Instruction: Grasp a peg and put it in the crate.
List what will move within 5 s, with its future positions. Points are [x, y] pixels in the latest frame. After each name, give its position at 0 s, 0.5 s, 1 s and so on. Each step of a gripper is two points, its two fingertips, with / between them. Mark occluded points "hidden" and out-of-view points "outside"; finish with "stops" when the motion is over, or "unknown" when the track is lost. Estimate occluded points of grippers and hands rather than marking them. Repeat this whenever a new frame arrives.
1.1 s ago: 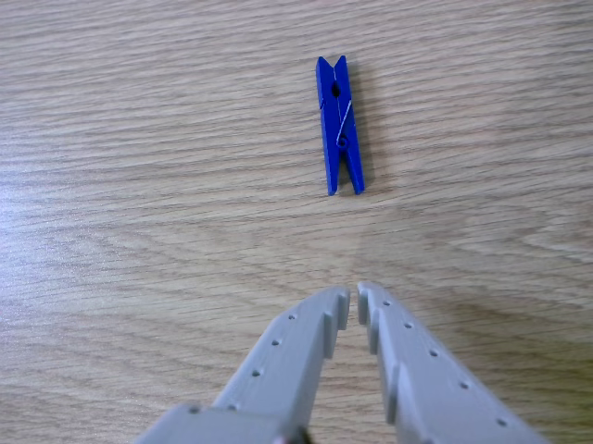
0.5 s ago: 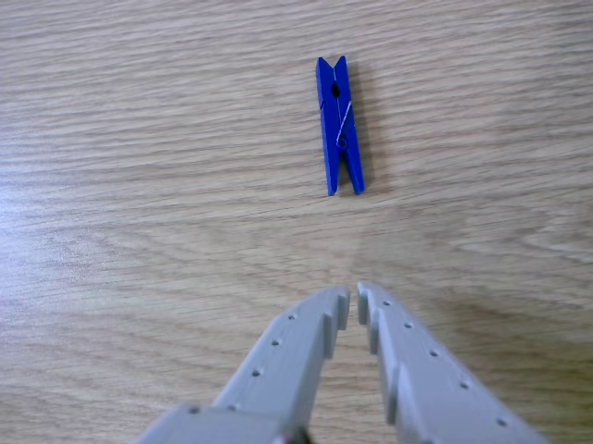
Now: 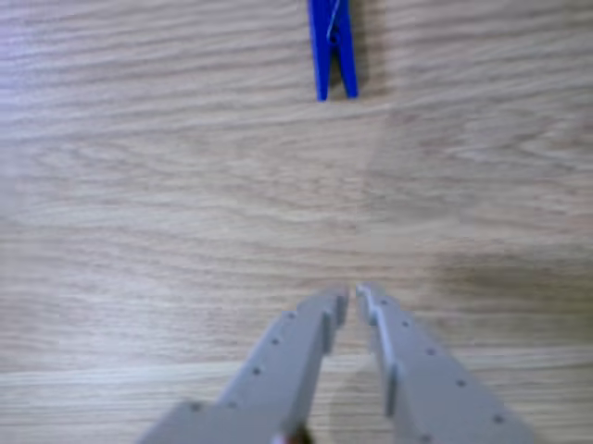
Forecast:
blue clothes peg: [330, 23] [344, 244] [313, 274] [316, 287] [328, 287] [341, 287] [342, 287] [342, 288] [341, 288] [333, 333] [403, 353]
white robot gripper: [345, 289]/[360, 285] [275, 284]/[361, 286] [271, 286]/[365, 290] [271, 283]/[363, 287] [294, 284]/[363, 286] [317, 286]/[362, 285] [317, 286]/[363, 285] [317, 286]/[364, 286] [317, 285]/[362, 285] [310, 285]/[362, 285] [318, 287]/[361, 285]

